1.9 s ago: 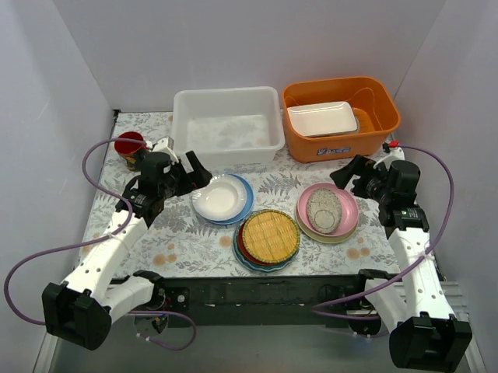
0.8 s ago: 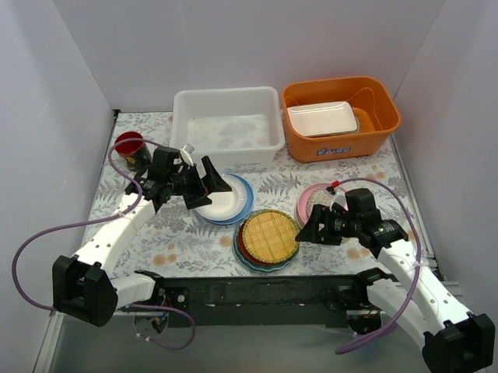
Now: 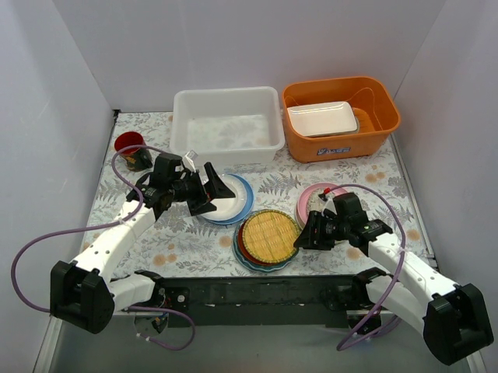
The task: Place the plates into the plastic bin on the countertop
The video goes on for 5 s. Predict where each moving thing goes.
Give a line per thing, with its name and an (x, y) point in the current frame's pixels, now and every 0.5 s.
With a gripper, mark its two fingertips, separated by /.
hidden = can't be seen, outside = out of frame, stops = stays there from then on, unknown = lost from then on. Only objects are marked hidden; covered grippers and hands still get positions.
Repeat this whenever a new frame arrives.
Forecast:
robot's left gripper: (217, 208)/(235, 195) (217, 213)/(235, 200) (218, 216)/(235, 203) (220, 217)/(236, 204) (224, 218)/(240, 205) (227, 216)/(242, 205) (231, 221)/(245, 211) (242, 241)/(261, 232) (248, 246)/(270, 240) (254, 247)/(278, 242) (251, 244)/(276, 240)
robot's right gripper: (294, 244)/(303, 246) (294, 243)/(300, 244) (294, 240)/(294, 240) (294, 234)/(294, 234) (295, 231)/(295, 231) (295, 223)/(295, 223) (294, 229)/(294, 229) (296, 237)/(296, 237) (293, 238)/(298, 240) (292, 238)/(296, 240) (295, 237)/(295, 237)

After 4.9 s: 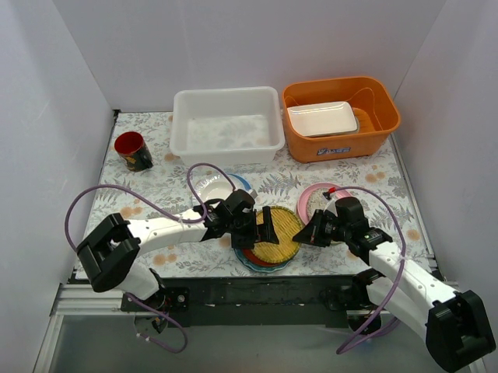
yellow woven plate: (273, 235) (275, 232) (275, 228) (269, 221) (266, 217) (265, 214) (265, 217) (264, 221) (262, 214) (261, 182) (263, 152)
robot's left gripper: (254, 246)/(278, 241) (246, 232)/(270, 226) (238, 230)/(263, 223) (237, 229)/(260, 221) (239, 227)/(256, 220) (253, 219)/(255, 219) (254, 221)/(255, 220) (251, 225)/(253, 224) (253, 222)/(255, 221) (250, 185)/(252, 184) (253, 158)/(255, 157)
robot's right gripper: (295, 238)/(295, 238) (296, 235)/(296, 235) (295, 231)/(295, 231) (288, 223)/(288, 223) (284, 221)/(284, 221) (285, 223)/(285, 223) (283, 224)/(286, 227) (282, 228)/(291, 234) (283, 230)/(295, 235) (285, 233)/(297, 238) (286, 240)/(298, 245)

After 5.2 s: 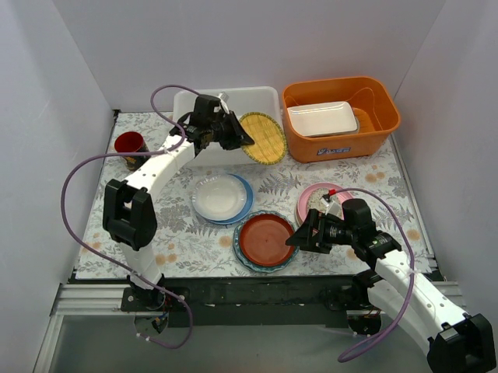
yellow woven plate: (262, 138) (256, 118) (249, 110) (245, 114) (242, 126) (241, 132) (239, 138) stops
robot's left gripper: (251, 143)/(253, 142) (245, 124)/(247, 123) (240, 116)/(241, 114) (235, 120)/(237, 119) (233, 131)/(235, 130) (232, 139)/(233, 138) (226, 144)/(232, 140) (213, 149)/(233, 138) (211, 145)/(231, 135) (212, 137)/(233, 127) (212, 122)/(234, 109)

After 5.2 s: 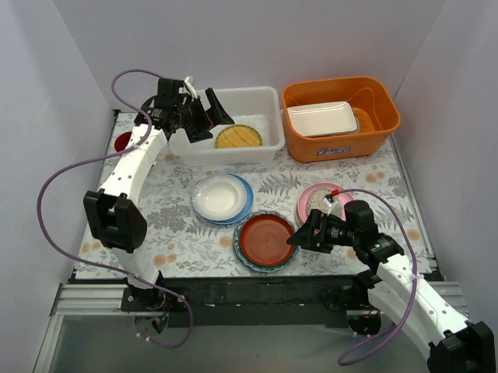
red-brown scalloped plate: (266, 240) (266, 240) (266, 240) (266, 240) (266, 240) (266, 240) (266, 240) (264, 240) (267, 238) (268, 236) (267, 229)
robot's left gripper: (213, 135)/(233, 122) (212, 169)/(231, 155) (214, 197)/(232, 183) (221, 207)/(240, 193) (223, 213)/(242, 199) (225, 215)/(243, 201) (225, 218)/(242, 205) (224, 219)/(241, 205) (223, 221)/(240, 208) (223, 226)/(241, 213) (228, 233)/(247, 221)
robot's right gripper: (287, 240)/(300, 245) (287, 241)/(301, 246) (288, 241)/(301, 246) (291, 242)/(300, 245) (292, 241)/(298, 244) (290, 241)/(296, 243) (288, 241)/(294, 242) (291, 240)/(291, 240) (294, 238)/(294, 238) (295, 236)/(295, 236) (294, 225)/(294, 225)

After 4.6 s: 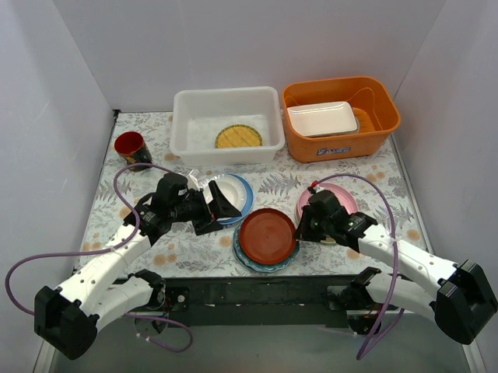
red-brown scalloped plate: (268, 236) (267, 227) (267, 224) (266, 224) (265, 225) (264, 225) (263, 225) (263, 225) (266, 205) (270, 172) (274, 139)
robot's left gripper: (223, 226)/(241, 214) (230, 234)/(249, 223) (237, 239)/(258, 229) (245, 233)/(259, 226) (252, 232)/(255, 231) (252, 233)/(255, 232) (250, 234)/(253, 232) (249, 234)/(252, 233) (255, 222)/(258, 221) (267, 186)/(270, 185) (266, 145)/(269, 143)
robot's right gripper: (295, 235)/(295, 235) (294, 224)/(294, 224) (295, 224)/(295, 224) (294, 225)/(294, 225) (294, 225)/(294, 225) (294, 226)/(294, 226) (281, 225)/(298, 226) (281, 227)/(300, 227) (282, 228)/(302, 228) stops

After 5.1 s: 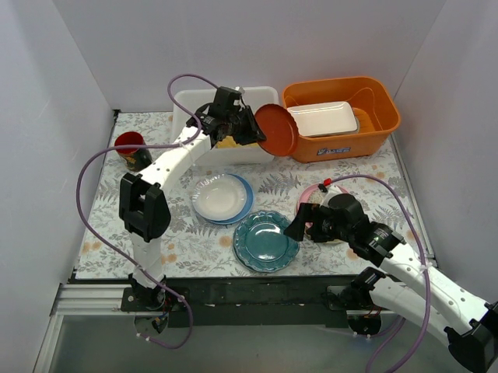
red-brown scalloped plate: (275, 130) (252, 107) (246, 104) (245, 119) (241, 130) (239, 136) stops
robot's left gripper: (261, 139)/(264, 138) (242, 116)/(245, 115) (235, 114)/(237, 112) (234, 129)/(236, 127) (233, 138)/(235, 136) (219, 149)/(237, 137) (212, 134)/(233, 121) (210, 143)/(232, 129) (206, 169)/(228, 156) (208, 214)/(228, 199) (220, 230)/(241, 217)
robot's right gripper: (285, 231)/(305, 231) (284, 233)/(305, 232) (284, 234)/(305, 234) (283, 238)/(303, 237) (283, 240)/(304, 240) (284, 241)/(305, 241) (286, 245)/(307, 246) (286, 246)/(305, 247) (286, 246)/(303, 248) (284, 246)/(298, 248) (284, 248)/(295, 251)

